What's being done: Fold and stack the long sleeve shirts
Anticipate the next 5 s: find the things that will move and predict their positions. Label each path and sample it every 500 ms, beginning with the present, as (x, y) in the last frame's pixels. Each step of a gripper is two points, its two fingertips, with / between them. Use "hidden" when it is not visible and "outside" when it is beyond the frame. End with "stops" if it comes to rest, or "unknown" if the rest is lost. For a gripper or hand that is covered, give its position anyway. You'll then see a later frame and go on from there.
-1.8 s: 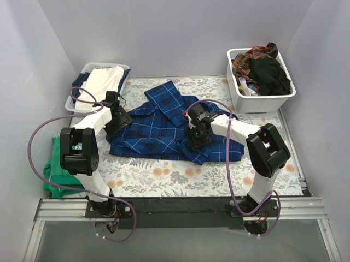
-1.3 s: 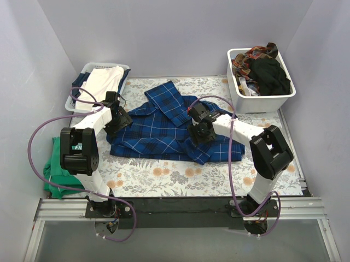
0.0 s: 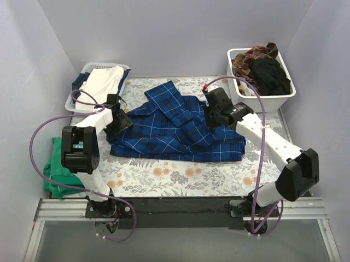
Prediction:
robot's left gripper: (117, 139)/(129, 130) (117, 138)/(129, 129) (117, 136)/(130, 128) (120, 113)/(136, 104) (159, 137)/(176, 134) (158, 148)/(175, 147) (159, 139)/(175, 141) (165, 138)/(170, 138) (164, 136)/(170, 136) (162, 137)/(169, 136) (160, 135)/(167, 134)
robot's right gripper: (208, 123)/(208, 123) (216, 106)/(216, 106) (215, 144)/(221, 143) (217, 134)/(228, 132) (212, 144)/(222, 143) (211, 145)/(221, 143) (211, 146)/(220, 144) (211, 166)/(220, 163) (209, 176)/(215, 173) (213, 169)/(213, 169) (210, 147)/(210, 147)

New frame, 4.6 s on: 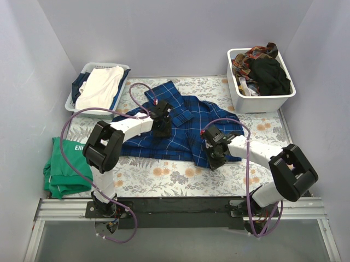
robot's left gripper: (162, 136)/(169, 136) (160, 133)/(166, 133) (159, 117)/(173, 117) (171, 130)/(186, 132) (175, 140)/(185, 142) (178, 138)/(180, 138) (176, 134)/(188, 134) (178, 140)/(187, 140) (179, 139)/(180, 139) (169, 123)/(170, 123) (171, 129)/(173, 129)
robot's right gripper: (213, 168)/(213, 168) (211, 137)/(211, 137) (218, 123)/(218, 123) (218, 126)/(218, 126) (218, 127)/(218, 127) (218, 128)/(218, 128) (218, 130)/(218, 130) (220, 129)/(220, 129) (220, 130)/(220, 130) (224, 150)/(224, 150) (224, 159)/(224, 159)

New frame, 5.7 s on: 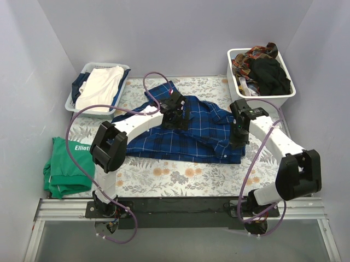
blue plaid shirt: (177, 130) (177, 130) (177, 130) (177, 130) (177, 130) (176, 131) (176, 131) (176, 132) (174, 141) (182, 150) (183, 151)
robot's left gripper: (170, 128)/(185, 129) (154, 135)/(171, 135) (140, 150)/(156, 148) (137, 147)/(153, 143) (145, 136)/(160, 133) (137, 148)/(151, 143) (136, 135)/(151, 129) (134, 147)/(148, 142) (131, 157)/(146, 149) (134, 166)/(149, 159) (147, 130)/(163, 124)
robot's right gripper: (234, 148)/(234, 148) (236, 138)/(236, 138) (237, 129)/(242, 129) (213, 130)/(218, 130) (221, 142)/(225, 142) (229, 145)/(232, 147) (228, 124)/(232, 125) (223, 144)/(227, 144) (225, 157)/(229, 158) (240, 167)/(243, 168) (238, 132)/(242, 133)

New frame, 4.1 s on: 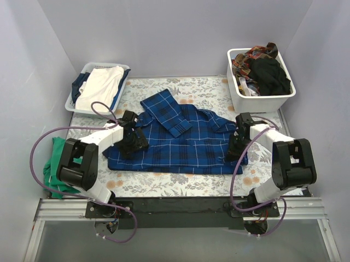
blue plaid shirt: (173, 142) (183, 151) (183, 151) (183, 151) (183, 151) (183, 150) (182, 148) stops
robot's left gripper: (131, 158)/(146, 151) (133, 163)/(149, 157) (151, 131)/(167, 125) (165, 138)/(180, 132) (173, 135)/(180, 132) (177, 102)/(178, 102) (158, 88)/(159, 87) (160, 80)/(161, 79) (158, 78)/(159, 77) (156, 80)/(157, 80) (137, 82)/(138, 81)
robot's right gripper: (227, 160)/(230, 161) (241, 165)/(244, 166) (235, 130)/(240, 132) (229, 129)/(233, 130) (230, 132)/(234, 133) (230, 132)/(234, 133) (230, 133)/(234, 134) (227, 136)/(232, 137) (223, 128)/(232, 129) (226, 133)/(234, 134) (230, 133)/(233, 133)

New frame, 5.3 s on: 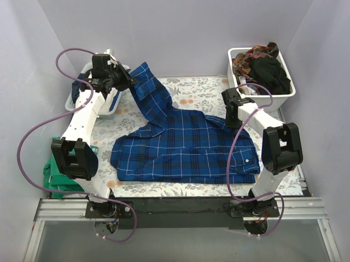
blue plaid shirt: (180, 145) (181, 143) (186, 145) (188, 147) (189, 148) (190, 151) stops
robot's left gripper: (136, 82)/(137, 81) (128, 75)/(129, 75) (137, 100)/(138, 100) (143, 109)/(144, 109) (144, 108)/(144, 108) (157, 138)/(159, 138) (139, 140)/(153, 134) (140, 137)/(145, 134) (137, 140)/(141, 136) (137, 134)/(142, 129) (137, 128)/(141, 123)
robot's right gripper: (233, 128)/(235, 128) (240, 117)/(240, 117) (249, 121)/(249, 121) (247, 133)/(247, 133) (248, 135)/(248, 135) (246, 136)/(246, 136) (246, 135)/(246, 135) stops

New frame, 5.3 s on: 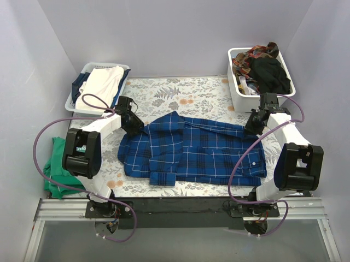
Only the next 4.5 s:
robot's left gripper: (138, 133)/(143, 128) (141, 129)/(142, 128) (134, 130)/(135, 129) (129, 137)/(129, 136) (128, 140)/(130, 137) (124, 138)/(132, 129) (133, 126)/(143, 117) (136, 128)/(146, 120) (136, 127)/(146, 119) (133, 129)/(142, 120)
robot's right gripper: (244, 133)/(244, 133) (244, 133)/(244, 133) (248, 130)/(248, 130) (251, 139)/(251, 139) (248, 146)/(248, 146) (250, 142)/(253, 144) (224, 126)/(228, 126) (182, 159)/(188, 154) (170, 166)/(177, 161) (165, 168)/(165, 168)

